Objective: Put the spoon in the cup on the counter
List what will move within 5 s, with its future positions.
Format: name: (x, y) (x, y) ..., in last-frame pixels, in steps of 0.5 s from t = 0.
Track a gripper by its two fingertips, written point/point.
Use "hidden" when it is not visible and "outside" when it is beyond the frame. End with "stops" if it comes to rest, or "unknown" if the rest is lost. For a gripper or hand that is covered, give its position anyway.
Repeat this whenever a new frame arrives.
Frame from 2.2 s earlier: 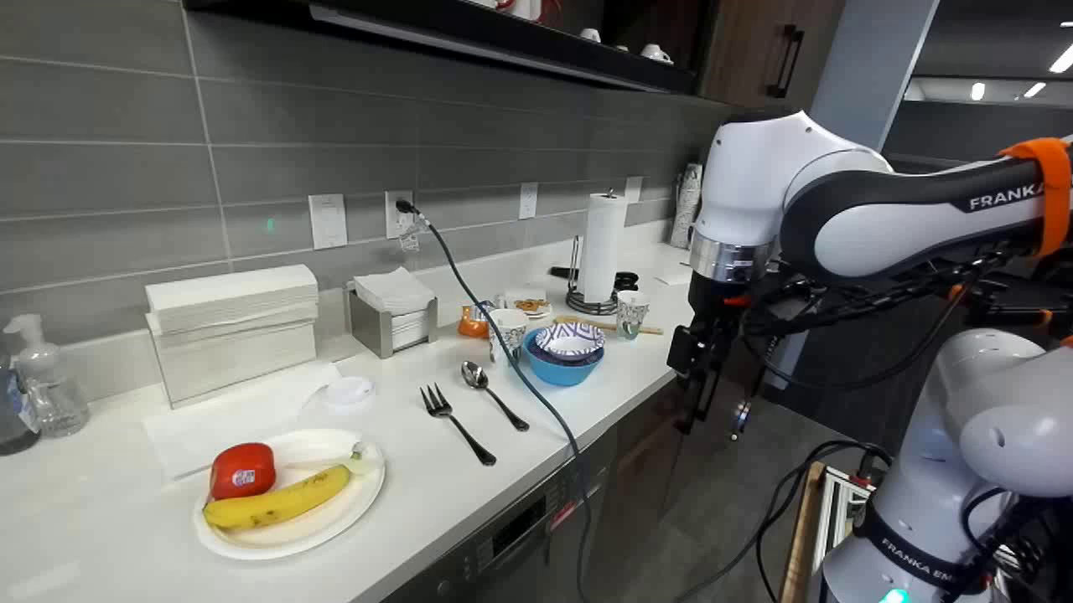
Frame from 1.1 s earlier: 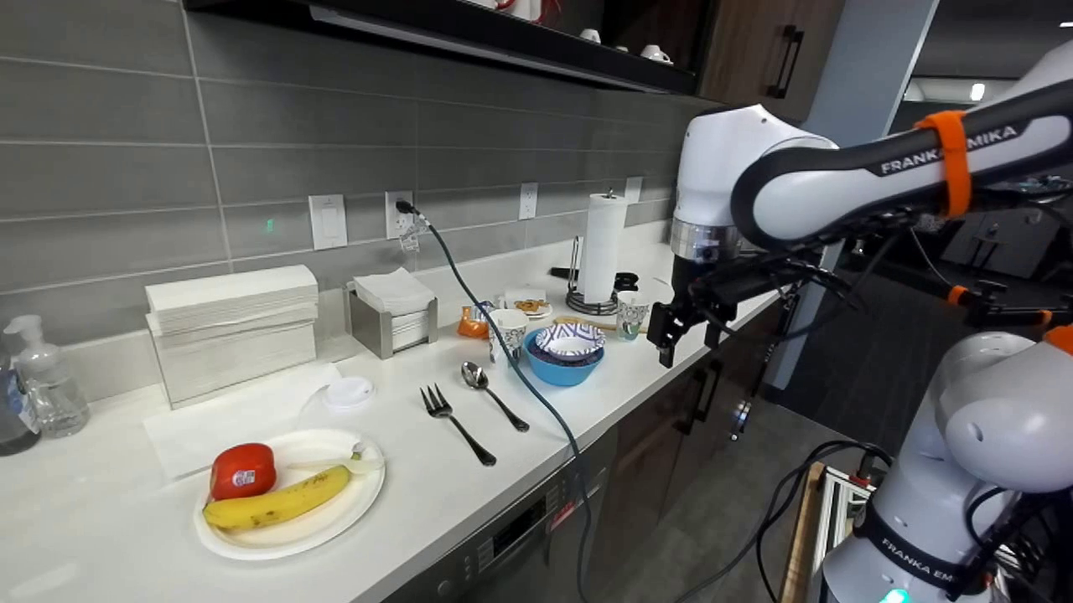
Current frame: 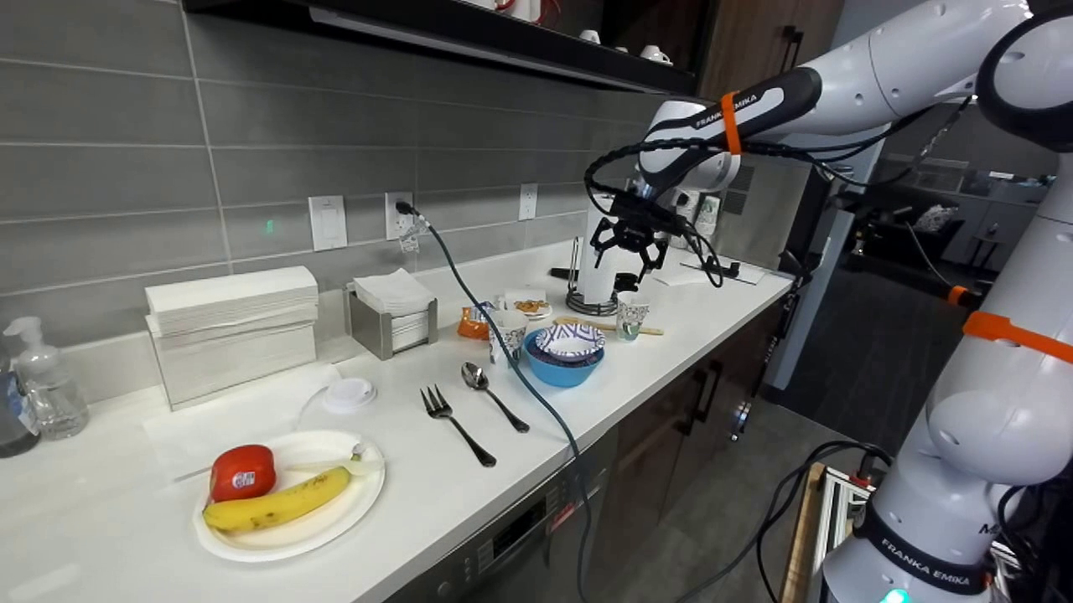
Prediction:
gripper: (638, 281)/(599, 268) (633, 278)/(596, 263) (650, 269)/(616, 254) (663, 298)/(627, 288) (661, 299)/(625, 290) (655, 300)/(620, 291) (653, 304)/(619, 295) (639, 302)/(624, 298) (634, 298)/(629, 297) (636, 293)/(632, 292) (641, 292)/(636, 290)

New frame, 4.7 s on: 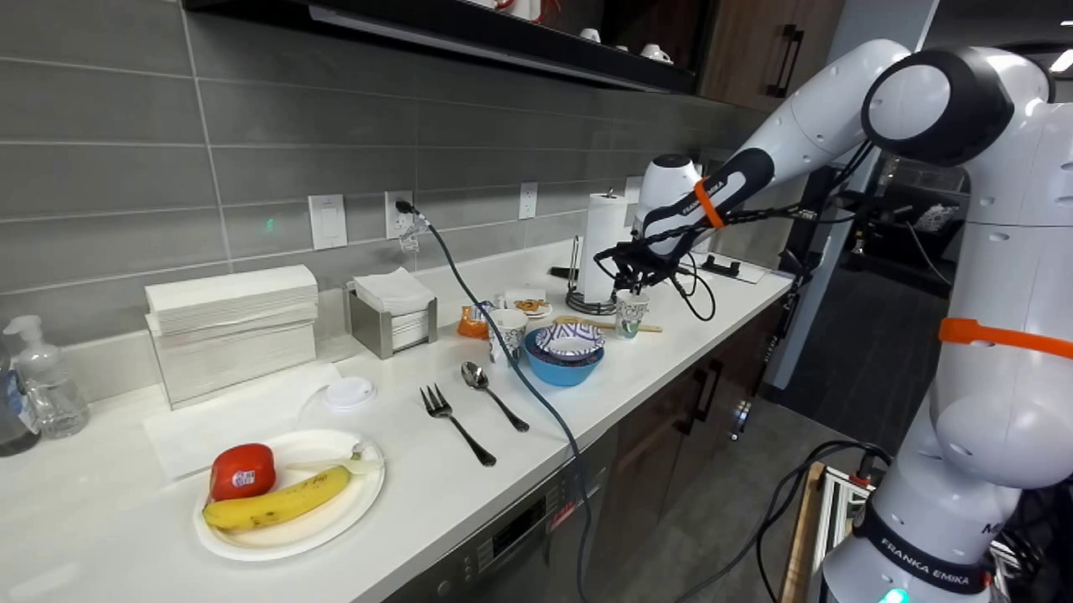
white plastic spoon: (632, 305) (635, 292) (635, 285) (635, 282) (637, 275) (638, 266) (632, 256) (619, 264) (613, 276) (614, 297) (615, 316)
gripper: (638, 292)/(633, 291) (643, 290)/(639, 288) (643, 280)/(639, 278) (643, 272)/(639, 269) (648, 262)/(644, 259) (653, 251)/(650, 248) (646, 244)/(642, 241) (626, 264)/(622, 261) (631, 257)/(627, 255) (632, 283)/(627, 282) (631, 307)/(626, 306)

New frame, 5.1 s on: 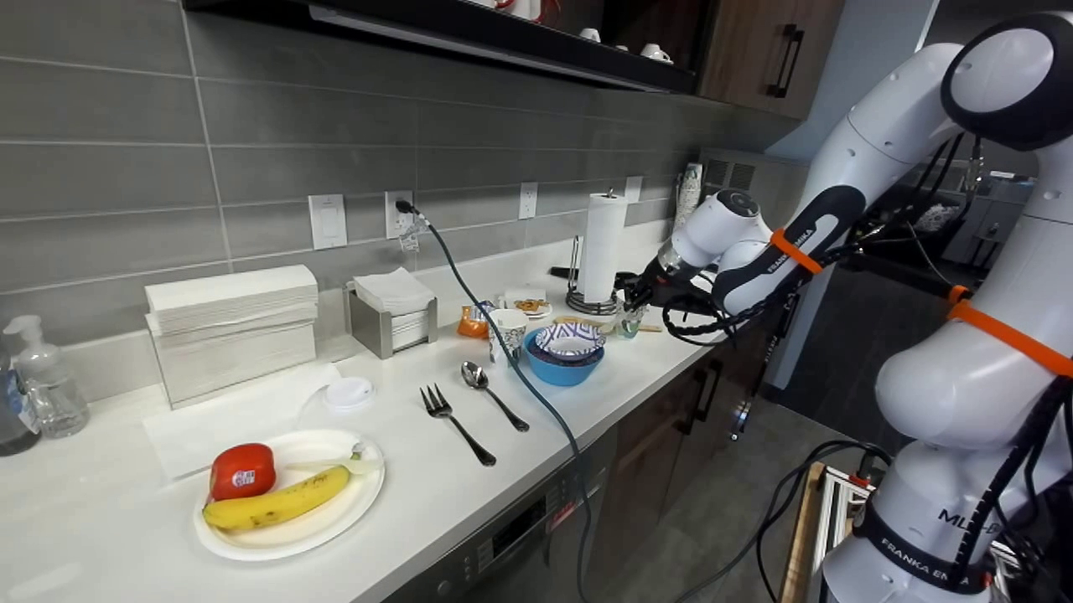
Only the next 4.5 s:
white plastic spoon: (614, 318) (605, 317) (595, 314) (584, 322) (577, 327) hidden hidden hidden hidden hidden
gripper: (630, 310)/(625, 309) (619, 303)/(615, 302) (609, 304)/(605, 303) (594, 320)/(590, 319) (586, 333)/(582, 333) (593, 337)/(577, 336) (598, 314)/(567, 307) (612, 281)/(579, 269) (682, 308)/(642, 305) (729, 287)/(686, 296)

